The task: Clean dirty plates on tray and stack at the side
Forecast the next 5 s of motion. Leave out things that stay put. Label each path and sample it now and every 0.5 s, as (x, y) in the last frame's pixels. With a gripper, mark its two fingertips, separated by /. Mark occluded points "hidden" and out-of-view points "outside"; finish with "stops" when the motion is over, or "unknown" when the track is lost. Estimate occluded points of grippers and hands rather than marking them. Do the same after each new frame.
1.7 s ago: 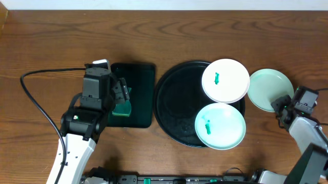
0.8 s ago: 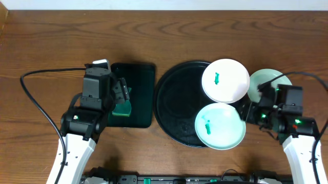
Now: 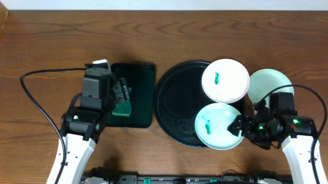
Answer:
mint plate with green smear: (220, 126) (220, 126) (220, 126) (220, 126) (219, 126) (212, 122) (198, 114) (186, 105) stops
robot's right gripper: (228, 128)/(249, 138) (239, 136)/(243, 139) (244, 139)/(248, 142) (242, 139)/(246, 143) (242, 141)/(243, 141) (232, 135)/(232, 135) (216, 117)/(216, 117) (207, 112)/(207, 112) (206, 109)/(206, 109) (206, 111)/(206, 111) (205, 111)/(205, 112)

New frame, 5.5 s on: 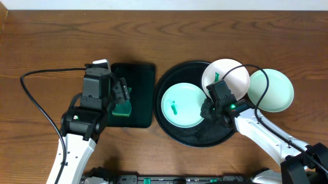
robot's right gripper: (204, 110)/(210, 112) (208, 87)/(219, 86) (204, 101)/(214, 100) (206, 104)/(210, 103) (204, 101)/(208, 100) (206, 101)/(206, 101) (207, 103)/(207, 103) (204, 100)/(206, 100) (207, 102)/(207, 102) stops

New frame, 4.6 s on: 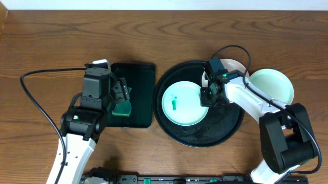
robot's left gripper: (100, 85)/(122, 81) (101, 87)/(123, 83) (113, 107)/(131, 105) (117, 101)/(131, 99) stops

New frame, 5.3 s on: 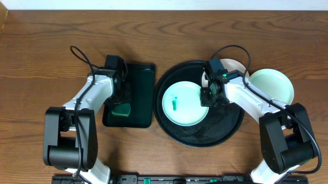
green sponge: (121, 102) (122, 102) (119, 90) (119, 89) (119, 91) (120, 92) (120, 91) (120, 90) (127, 83) (151, 86) (170, 95)
robot's left gripper: (118, 101)/(126, 100) (123, 101)/(124, 101) (118, 86)/(119, 86) (115, 86)/(117, 85) (116, 87)/(118, 87) (118, 91)/(119, 90) (119, 88)/(120, 88) (119, 87)/(120, 87) (127, 77)/(128, 77) (151, 81)/(152, 81) (168, 96)/(169, 96)

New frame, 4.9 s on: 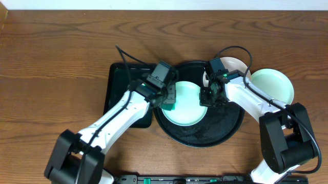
green sponge: (169, 97) (174, 89) (176, 95) (175, 98) (174, 99) (173, 100) (173, 101) stops
robot's left gripper: (166, 93)/(168, 93) (172, 87)/(174, 87) (176, 94)/(177, 94) (172, 93)/(174, 93) (171, 96)/(173, 97) (169, 97)/(174, 97) (168, 98)/(172, 99) (167, 99)/(173, 99) (169, 99)/(174, 100) (170, 101)/(171, 101) (171, 101)/(172, 102)

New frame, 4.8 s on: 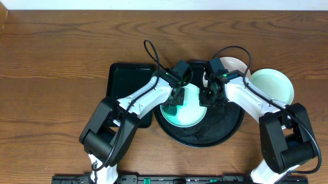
mint plate with green smear: (183, 105) (183, 105) (183, 105) (184, 105) (184, 105) (184, 105) (184, 105) (185, 105) (189, 104) stops
white plate with green smear: (227, 79) (227, 79) (227, 79) (227, 79) (227, 79) (227, 79) (227, 79) (228, 79) (232, 79) stops
round black tray: (199, 104) (199, 104) (199, 104) (199, 104) (199, 104) (199, 104) (199, 104) (201, 104) (204, 103) stops
green sponge: (172, 103) (173, 102) (174, 102) (179, 103) (182, 104) (179, 102) (176, 103) (175, 104) (178, 103) (184, 104) (188, 106)
robot's left gripper: (170, 101)/(172, 101) (172, 102)/(173, 102) (174, 102)/(175, 102) (180, 102)/(181, 102) (191, 97)/(192, 97) (178, 98)/(180, 98) (171, 101)/(172, 101) (173, 103)/(174, 103) (183, 102)/(184, 102) (191, 104)/(192, 104) (195, 102)/(197, 102)

